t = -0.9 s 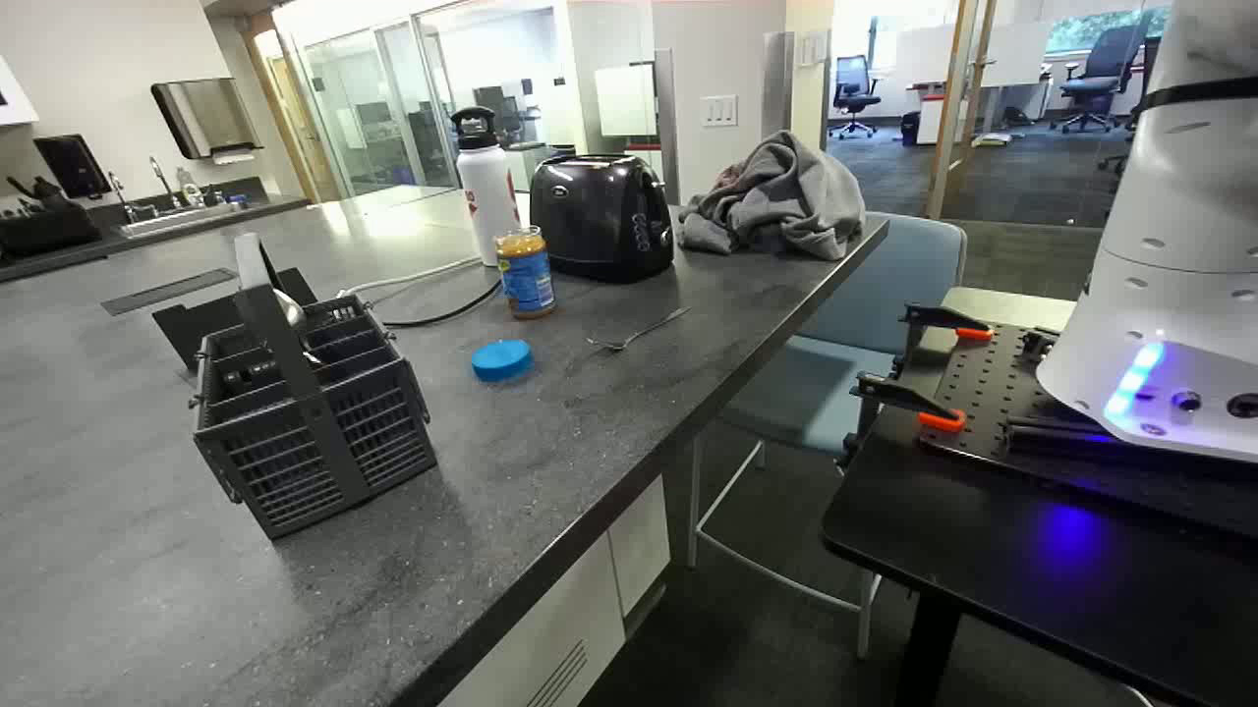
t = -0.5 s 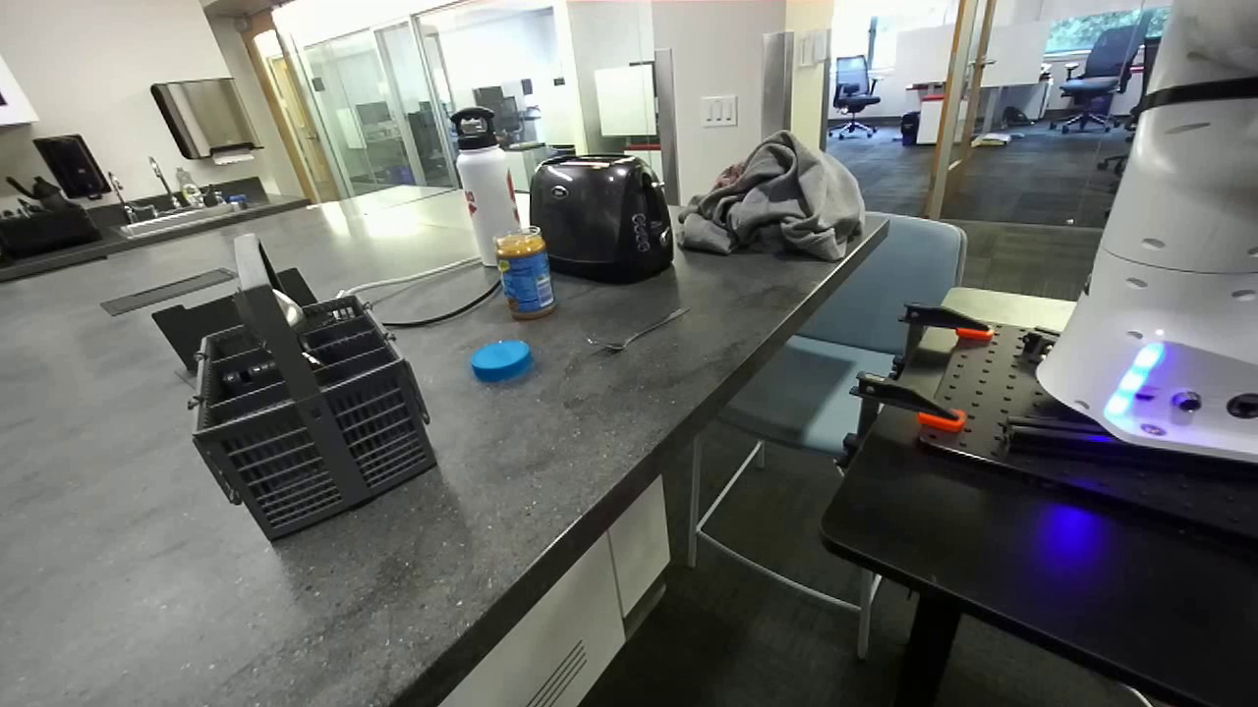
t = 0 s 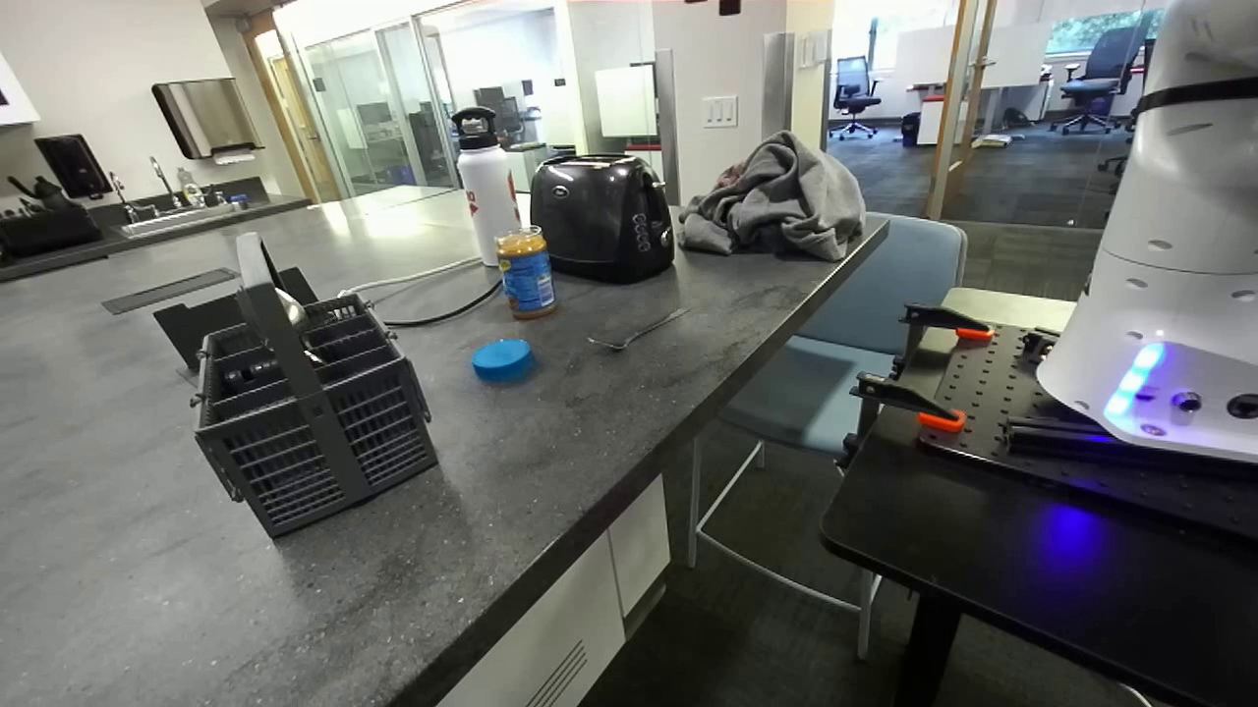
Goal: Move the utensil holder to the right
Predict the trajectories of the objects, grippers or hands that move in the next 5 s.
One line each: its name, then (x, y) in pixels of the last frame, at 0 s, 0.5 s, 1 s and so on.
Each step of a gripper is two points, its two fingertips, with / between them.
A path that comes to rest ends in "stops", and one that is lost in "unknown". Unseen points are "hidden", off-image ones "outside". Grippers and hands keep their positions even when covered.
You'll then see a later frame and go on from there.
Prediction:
gripper: (723, 16)/(693, 4) (601, 115)/(540, 122) (588, 127)/(524, 138) (513, 134)/(413, 144) (399, 164)/(275, 186) (373, 188)/(246, 211) (306, 199)/(163, 203) (297, 229)/(162, 237) (291, 245)/(165, 255) (289, 220)/(165, 232) (301, 225)/(181, 245)

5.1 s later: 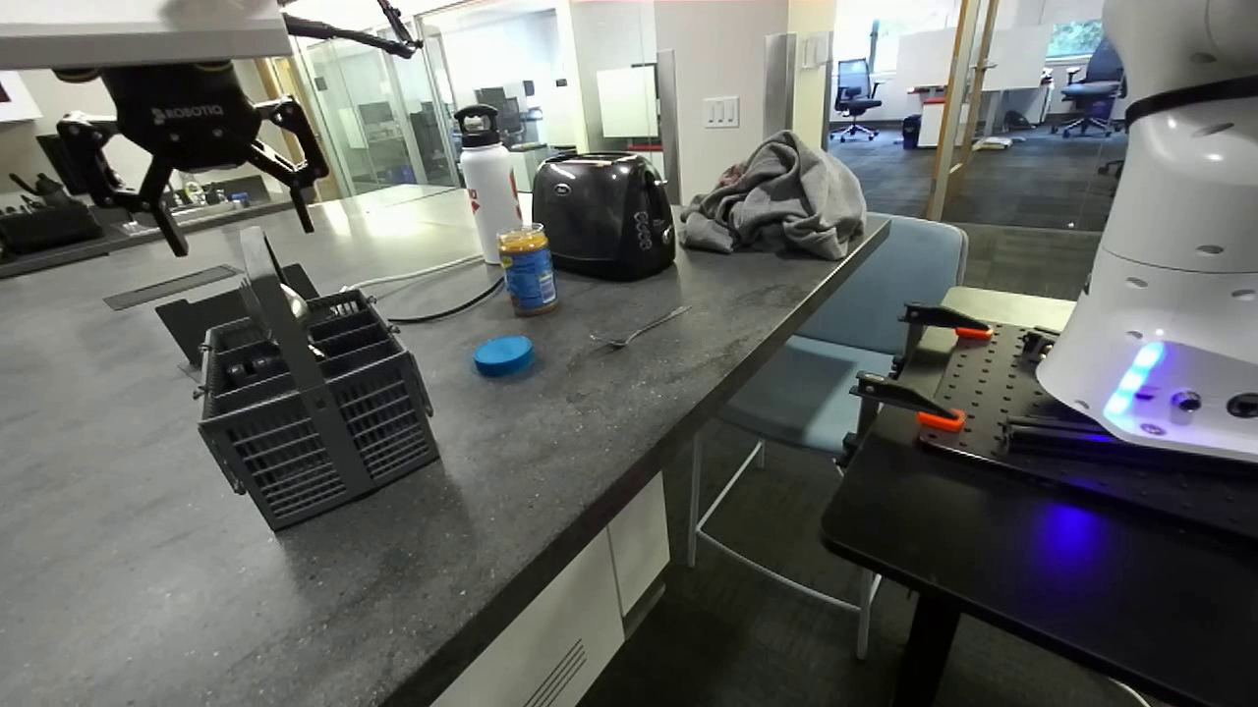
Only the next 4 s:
gray utensil basket: (312, 403) (312, 403) (309, 404) (280, 369) (261, 335) (282, 317) (321, 311) (344, 333) (349, 342)
gripper: (304, 231)/(186, 252) (283, 258)/(230, 269) (272, 261)/(248, 266) (232, 228)/(205, 231) (243, 198)/(219, 199) (263, 191)/(240, 192) (310, 192)/(290, 194) (332, 220)/(314, 222) (328, 205)/(273, 210)

